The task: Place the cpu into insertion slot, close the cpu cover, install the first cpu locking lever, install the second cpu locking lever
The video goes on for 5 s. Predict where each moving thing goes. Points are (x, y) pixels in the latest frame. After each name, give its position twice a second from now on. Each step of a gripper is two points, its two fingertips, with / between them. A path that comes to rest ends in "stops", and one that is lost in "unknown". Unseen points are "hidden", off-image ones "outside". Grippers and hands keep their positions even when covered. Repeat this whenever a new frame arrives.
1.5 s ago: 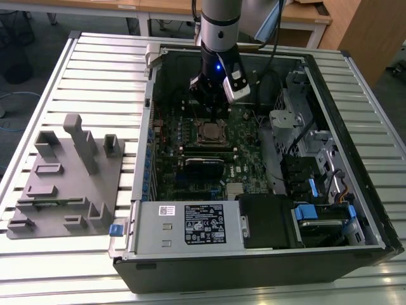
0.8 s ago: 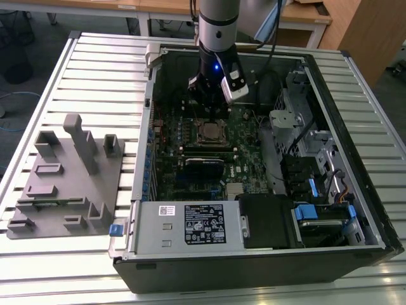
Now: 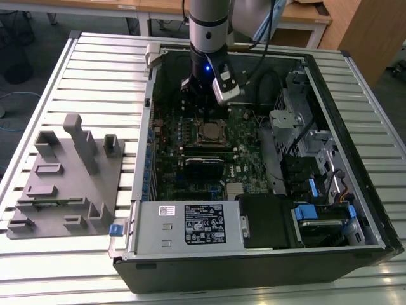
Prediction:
black robot gripper: (204, 121)/(207, 121) (203, 120)/(206, 120) (201, 120)/(204, 120) (199, 120)/(203, 120) (199, 121)/(202, 121) (197, 121)/(200, 121) stops

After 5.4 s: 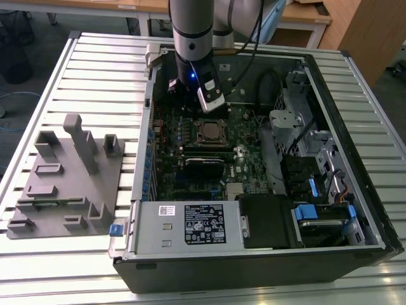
black robot gripper: (193, 119)/(197, 119) (192, 119)/(195, 119) (191, 119)/(194, 119) (189, 119)/(192, 119) (188, 119)/(192, 119) (188, 119)/(192, 119) (187, 118)/(190, 118) (186, 117)/(190, 117) (186, 115)/(189, 115) (186, 114)/(189, 114) (186, 111)/(189, 111)

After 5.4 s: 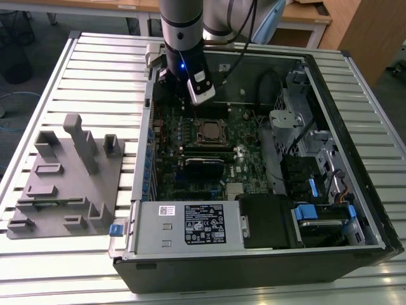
black robot gripper: (186, 109)/(189, 109) (185, 108)/(188, 108) (184, 108)/(187, 108) (183, 107)/(187, 107) (183, 106)/(187, 106) (183, 105)/(187, 105) (183, 104)/(187, 104) (183, 103)/(187, 103) (184, 102)/(187, 102) (186, 101)/(190, 101) (190, 101)/(194, 101)

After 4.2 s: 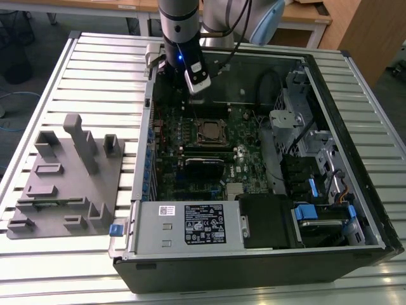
metal CPU locking lever: (194, 112) (196, 112) (197, 111) (199, 111) (206, 112) stops
black robot gripper: (184, 101)/(187, 101) (188, 101)/(191, 101) (192, 101)/(195, 101) (196, 100)/(199, 100) (200, 100)/(203, 100) (204, 101)/(207, 101) (207, 102)/(210, 102) (207, 104)/(210, 104) (207, 108)/(210, 108) stops

